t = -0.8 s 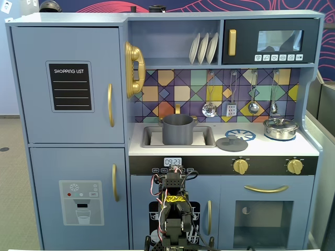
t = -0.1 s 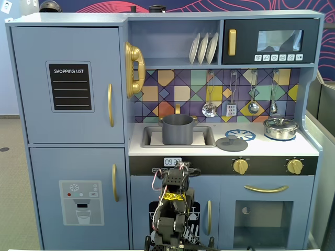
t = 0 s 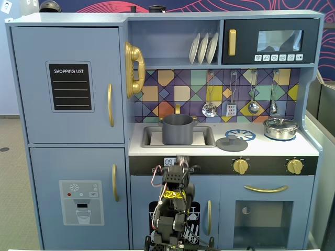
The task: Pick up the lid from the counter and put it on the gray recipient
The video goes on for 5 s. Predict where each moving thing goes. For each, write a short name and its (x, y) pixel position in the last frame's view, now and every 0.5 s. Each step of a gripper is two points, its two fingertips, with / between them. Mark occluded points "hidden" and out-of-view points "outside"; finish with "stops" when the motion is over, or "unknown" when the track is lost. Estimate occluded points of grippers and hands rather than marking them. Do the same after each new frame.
gray pot lid: (232, 144) (232, 144) (232, 144) (232, 144) (232, 144) (232, 144) (229, 138) (225, 129) (221, 120) (205, 118) (189, 115)
black robot gripper: (184, 173)/(180, 173) (199, 149)/(193, 147) (221, 143)/(211, 143) (234, 139)/(223, 140) (239, 138)/(227, 139) (237, 138)/(229, 139) (233, 133)/(227, 133) (229, 123)/(222, 123) (225, 114)/(218, 114) (209, 112)/(202, 112) (193, 110)/(186, 110)

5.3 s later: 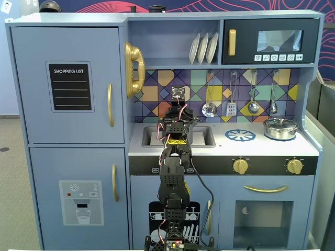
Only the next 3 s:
black robot gripper: (183, 109)/(177, 109) (182, 111)/(176, 111) (184, 112)/(175, 112) (180, 120)/(172, 120) (178, 136)/(172, 136) (178, 156)/(173, 156) (178, 176)/(174, 176)

